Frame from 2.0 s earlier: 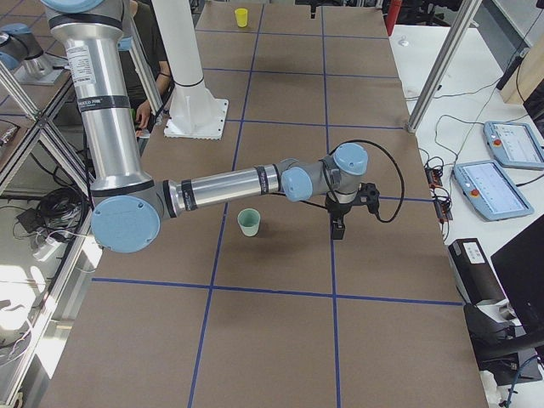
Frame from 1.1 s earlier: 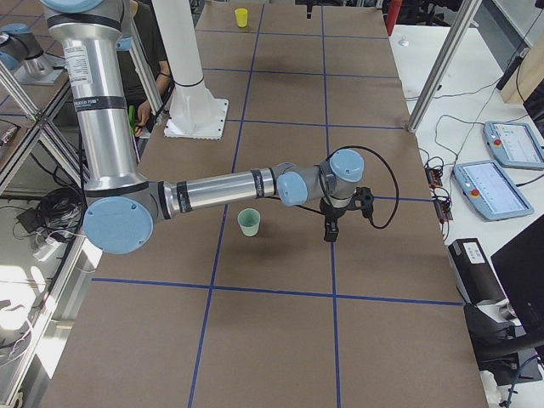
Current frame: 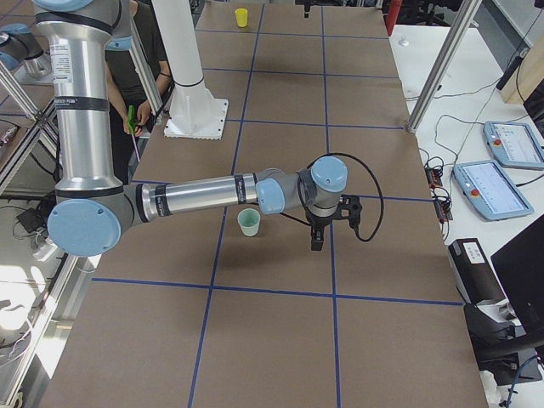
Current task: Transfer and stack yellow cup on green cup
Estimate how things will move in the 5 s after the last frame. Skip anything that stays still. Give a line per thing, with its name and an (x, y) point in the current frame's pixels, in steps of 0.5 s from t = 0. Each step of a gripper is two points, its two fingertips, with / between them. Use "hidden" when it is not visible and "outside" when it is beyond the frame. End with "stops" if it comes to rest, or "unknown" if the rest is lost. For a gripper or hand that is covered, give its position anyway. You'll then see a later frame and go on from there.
robot's left gripper: (306, 9)/(306, 17) (304, 9)/(308, 16) (299, 8)/(307, 14) (294, 8)/(305, 13) (286, 14)/(298, 18) (274, 23)/(288, 27) (258, 18)/(272, 21) (248, 14)/(262, 14) (240, 19)/(253, 16) (236, 19)/(249, 16) (234, 18)/(247, 15)
robot's right gripper: (315, 220)/(315, 246) (315, 217)/(315, 243) (317, 215)/(317, 241) (315, 214)/(316, 240) (314, 209)/(317, 234) stops

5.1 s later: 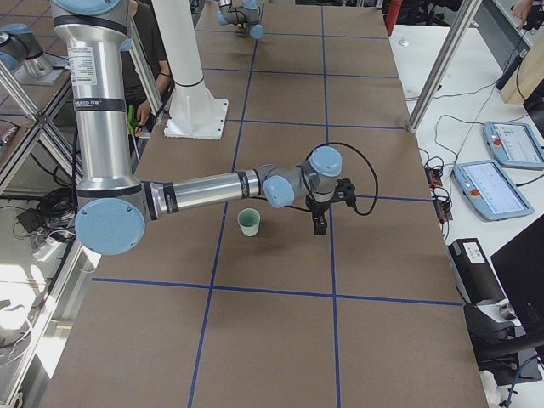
yellow cup: hidden hidden hidden hidden hidden hidden (318, 22) (343, 56) (346, 77) (324, 90) (303, 104)
robot's left gripper: (234, 16)/(247, 14) (233, 15)/(246, 14) (235, 14)/(244, 13) outside outside outside/(288, 1) (315, 14)/(322, 20) (348, 53)/(350, 60) (352, 76)/(351, 82) (329, 99)/(322, 103) (310, 110)/(300, 115)
robot's right gripper: (311, 209)/(317, 232) (311, 208)/(317, 231) (311, 206)/(317, 229) (312, 205)/(318, 227) (314, 201)/(321, 223) (315, 200)/(322, 223) (319, 198)/(326, 220) (340, 183)/(347, 205) (350, 161)/(354, 182) (346, 143)/(349, 163) (332, 124)/(333, 143)

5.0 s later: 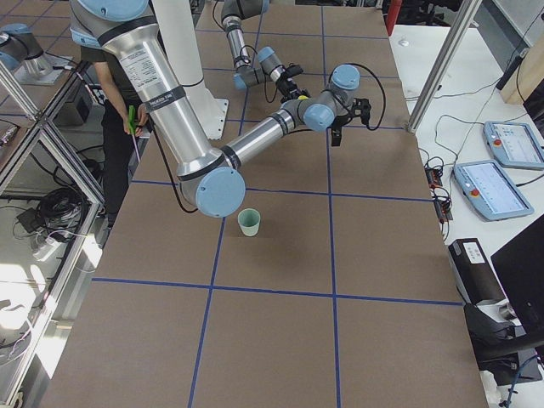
yellow cup: (303, 104) (288, 114) (277, 118) hidden hidden hidden hidden hidden hidden hidden hidden
robot's left gripper: (310, 110)/(300, 115) (299, 114)/(288, 118) (288, 119)/(277, 122) (287, 117)/(275, 120) (286, 117)/(274, 119) (286, 117)/(274, 120) (286, 117)/(274, 120) (285, 117)/(273, 120) (286, 113)/(269, 115) (286, 110)/(269, 112) (301, 101)/(287, 107)
robot's right gripper: (332, 124)/(333, 143) (312, 107)/(314, 127) (299, 102)/(301, 122) (290, 109)/(292, 129) (284, 113)/(286, 130) (279, 115)/(280, 129) (277, 117)/(278, 128) (277, 121)/(277, 124) (275, 122)/(275, 124) (279, 132)/(279, 132) (283, 157)/(283, 157)

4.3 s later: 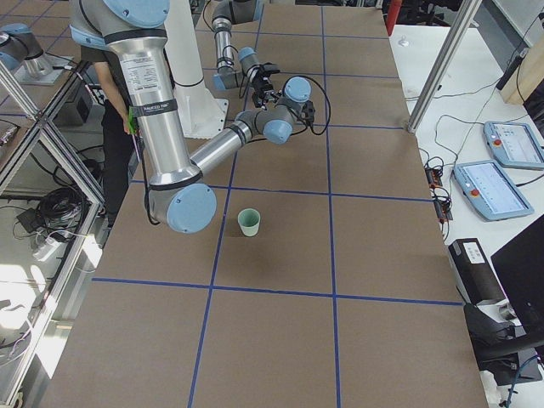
yellow cup: hidden hidden (276, 181) (269, 189) (261, 199) (253, 209) (251, 213) (250, 215) stops
robot's left gripper: (285, 110)/(268, 113) (293, 106)/(277, 110) (321, 95)/(311, 104) (349, 86)/(344, 95) (352, 83)/(349, 93) (352, 83)/(348, 93) (351, 84)/(347, 93) (351, 84)/(347, 93) (351, 84)/(348, 93) (358, 76)/(356, 86) (364, 52)/(363, 63)
robot's right gripper: (276, 128)/(276, 129) (285, 145)/(285, 146) (276, 179)/(276, 180) (258, 204)/(258, 205) (251, 210)/(251, 211) (250, 212)/(249, 213) (248, 214)/(248, 215) (247, 215)/(247, 216) (250, 211)/(246, 222) (268, 203)/(261, 226) (312, 202)/(306, 224)

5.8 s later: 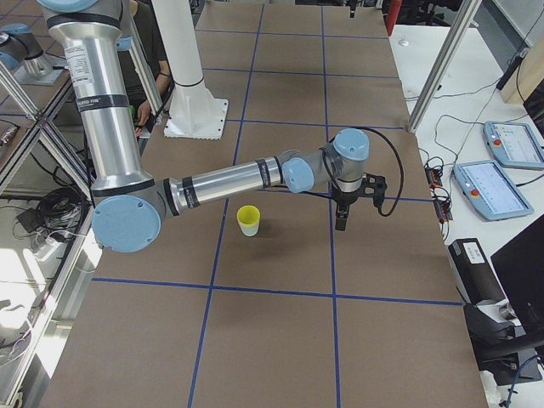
robot's left gripper: (353, 11)/(352, 17) outside/(344, 4) (333, 0)/(333, 8) (329, 0)/(329, 8) stops
robot's right gripper: (343, 204)/(340, 228) (353, 220)/(352, 246) (351, 227)/(351, 254) (352, 228)/(352, 256) (351, 228)/(351, 255) (352, 226)/(352, 254) (351, 227)/(352, 255) (351, 225)/(352, 252) (348, 227)/(348, 254) (347, 229)/(347, 256) (343, 233)/(346, 260)

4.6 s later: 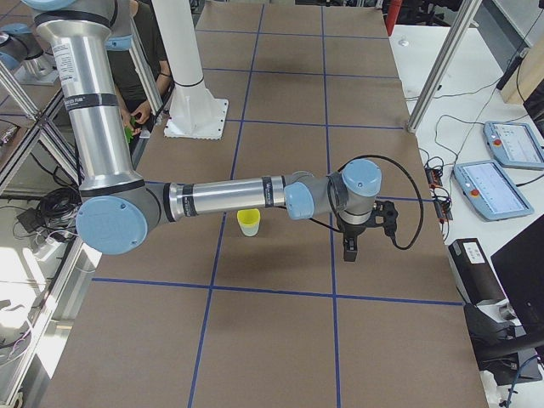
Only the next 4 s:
robot's right gripper: (346, 229)/(347, 257) (343, 233)/(345, 261) (341, 235)/(343, 262) (337, 238)/(339, 265) stops

